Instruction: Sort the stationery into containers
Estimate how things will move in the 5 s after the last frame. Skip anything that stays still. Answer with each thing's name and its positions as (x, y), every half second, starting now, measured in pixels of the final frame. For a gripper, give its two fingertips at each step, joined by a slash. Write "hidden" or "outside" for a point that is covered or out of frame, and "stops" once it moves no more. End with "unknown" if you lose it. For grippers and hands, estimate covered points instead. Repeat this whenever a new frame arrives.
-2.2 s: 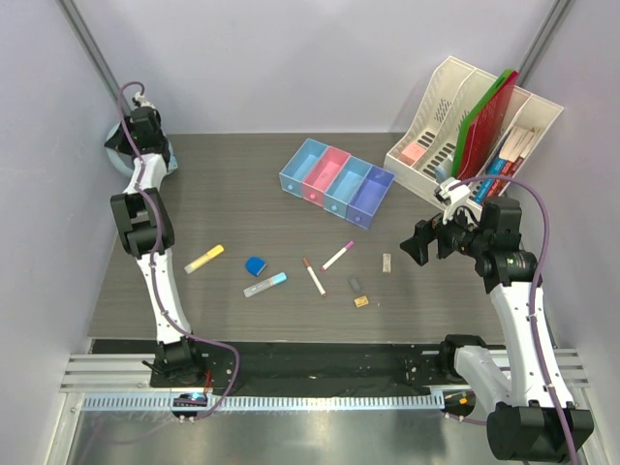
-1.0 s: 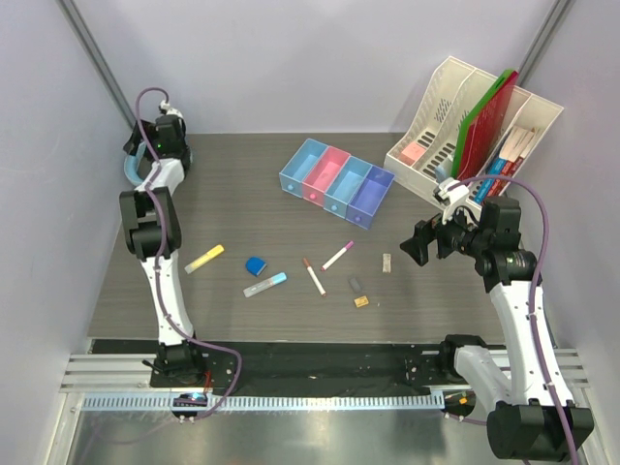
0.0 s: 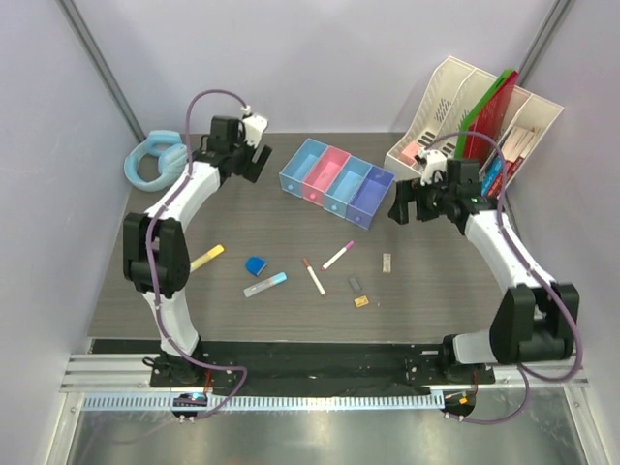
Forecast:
four-compartment blue and pink organizer: (336, 182) (336, 182) (336, 183) (334, 187) (330, 191) (326, 192) (321, 192) stops
robot's left gripper: (231, 156)/(257, 171) (263, 126)/(287, 144) (269, 144)/(291, 162) (274, 143)/(297, 160) (283, 159)/(303, 177) (275, 179)/(294, 197) (268, 178)/(289, 196) (260, 159)/(284, 178) (248, 227)/(265, 252) (241, 224)/(260, 251) (237, 228)/(256, 255)
robot's right gripper: (389, 214)/(417, 207) (370, 205)/(397, 200) (370, 200)/(398, 195) (370, 205)/(398, 199) (364, 208)/(392, 201) (357, 202)/(384, 193) (348, 190)/(375, 179) (357, 182)/(388, 169) (383, 258)/(410, 241) (381, 265)/(402, 251) (387, 261)/(390, 259)

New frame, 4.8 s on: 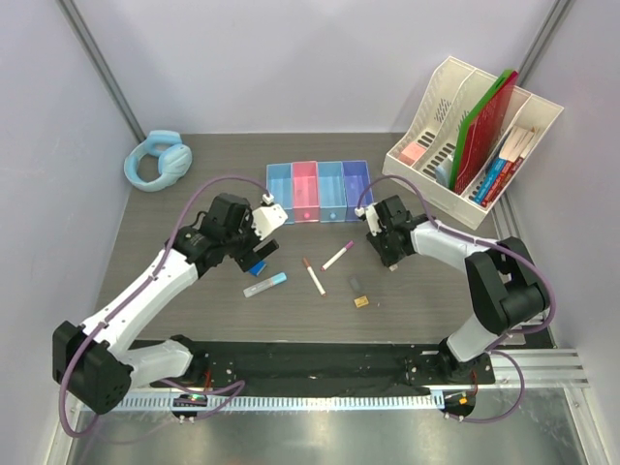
beige eraser: (389, 262) (386, 242) hidden hidden (361, 196) (361, 196) (361, 196) (361, 196) (361, 196) (361, 196) hidden
robot's left gripper: (238, 227)/(257, 254) (237, 234)/(255, 260) (240, 234)/(258, 260) (237, 239)/(256, 265) (233, 236)/(253, 262) (226, 233)/(246, 259) (225, 233)/(246, 259) (224, 232)/(245, 259) (224, 232)/(245, 259) (224, 232)/(245, 259) (229, 238)/(248, 264)
robot's right gripper: (386, 262)/(391, 259) (383, 245)/(386, 243) (359, 190)/(365, 186) (366, 204)/(382, 190) (372, 299)/(384, 274) (361, 319)/(364, 292) (357, 317)/(359, 295) (354, 313)/(357, 295) (358, 308)/(359, 302) (356, 291)/(357, 285) (349, 206)/(352, 201)

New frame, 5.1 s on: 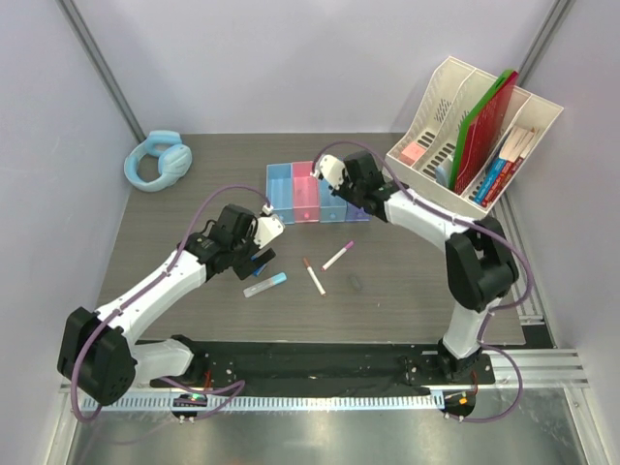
robot's left gripper: (229, 237)/(249, 264) (231, 238)/(250, 264) (238, 231)/(257, 258) (236, 223)/(256, 250) (234, 222)/(254, 249) (234, 222)/(254, 250) (234, 222)/(254, 249) (234, 222)/(254, 250) (235, 225)/(254, 253) (238, 229)/(257, 257) (258, 236)/(276, 262)
robot's right gripper: (352, 193)/(355, 188) (350, 184)/(360, 170) (351, 195)/(369, 182) (332, 249)/(351, 243) (335, 250)/(354, 244) (329, 255)/(347, 247) (327, 267)/(344, 260) (323, 266)/(339, 260) (323, 255)/(337, 251) (326, 248)/(330, 245) (328, 251)/(328, 250)

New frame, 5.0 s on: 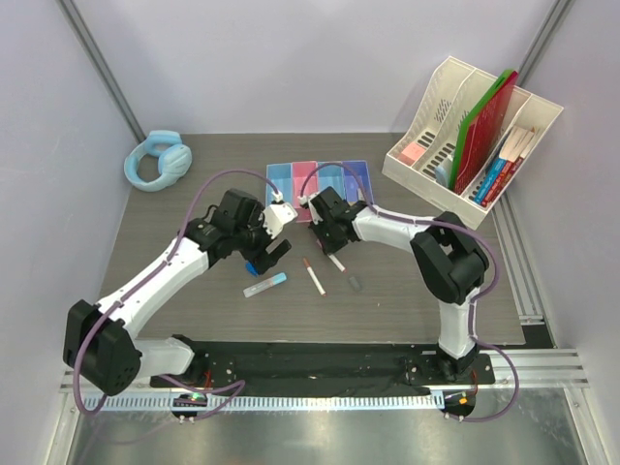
white marker with pink cap: (331, 255) (341, 239) (342, 197) (337, 175) (332, 175) (332, 183) (333, 187) stops
white marker with orange cap: (314, 276) (314, 276) (314, 276) (314, 276) (314, 276) (314, 276) (315, 275) (318, 273) (321, 272) (322, 273) (331, 227)
clear plastic cap: (355, 283) (366, 296) stops
robot's left gripper: (258, 236)/(276, 262) (282, 249)/(297, 272) (309, 258)/(323, 280) (306, 263)/(322, 283) (305, 269)/(321, 288) (307, 274)/(321, 290) (311, 272)/(327, 290) (312, 272)/(326, 288) (316, 276)/(318, 278) (317, 277)/(318, 277) (332, 238)/(333, 239)
robot's right gripper: (328, 251)/(328, 250) (344, 232)/(345, 232) (343, 183)/(344, 182) (333, 167)/(334, 166) (325, 167)/(326, 167) (326, 178)/(327, 177) (322, 181)/(331, 175) (321, 186)/(335, 176) (330, 158)/(347, 148) (373, 169)/(393, 159) (398, 181)/(420, 174)

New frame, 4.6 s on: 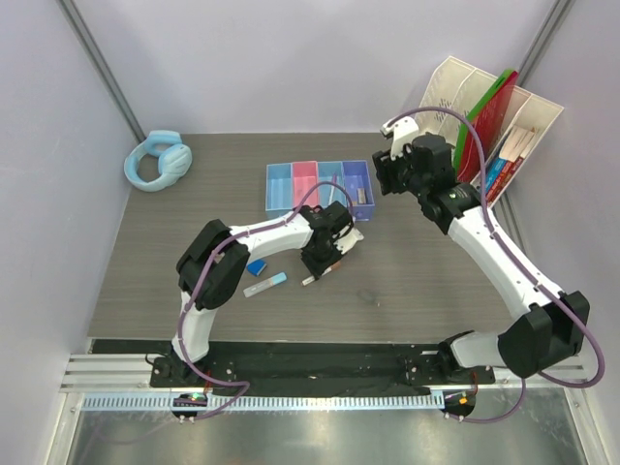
white marker with orange cap: (322, 273) (332, 217) (336, 180) (328, 172) (323, 191) (323, 191) (323, 191) (323, 191) (323, 191) (323, 191) hidden
light blue highlighter: (264, 285) (264, 285) (264, 285) (264, 285) (264, 285) (264, 285) (264, 285) (264, 285) (266, 285) (278, 265) (297, 220)
robot's left gripper: (317, 277)/(318, 278) (335, 221)/(336, 222) (335, 181)/(335, 181) (327, 177)/(331, 178) (326, 182)/(333, 184) (279, 237)/(289, 250) (266, 266)/(277, 280) (273, 266)/(284, 281) (268, 278)/(278, 292) (278, 281)/(279, 283) (310, 203)/(312, 207)
robot's right gripper: (378, 175)/(399, 165) (403, 184)/(426, 178) (412, 199)/(436, 194) (414, 201)/(437, 196) (412, 201)/(435, 195) (401, 208)/(424, 200) stops

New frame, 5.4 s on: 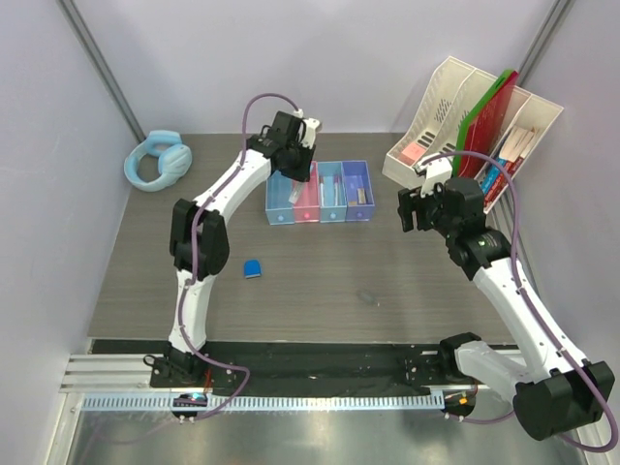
yellow highlighter: hidden hidden hidden (204, 259) (204, 259) (206, 255) (216, 234) (289, 181) (312, 179) (312, 192) (312, 192)
robot's left gripper: (305, 177)/(309, 178) (305, 175)/(309, 175) (300, 179)/(313, 181) (227, 193)/(247, 212) (206, 234)/(220, 254) (209, 247)/(219, 262) (222, 240)/(223, 242) (295, 166)/(297, 167) (313, 167)/(315, 167) (307, 174)/(317, 173) (278, 174)/(289, 187)
robot's right gripper: (400, 209)/(427, 199) (398, 211)/(425, 201) (398, 211)/(424, 201) (396, 213)/(425, 201) (391, 217)/(421, 202) (390, 220)/(421, 204) stops

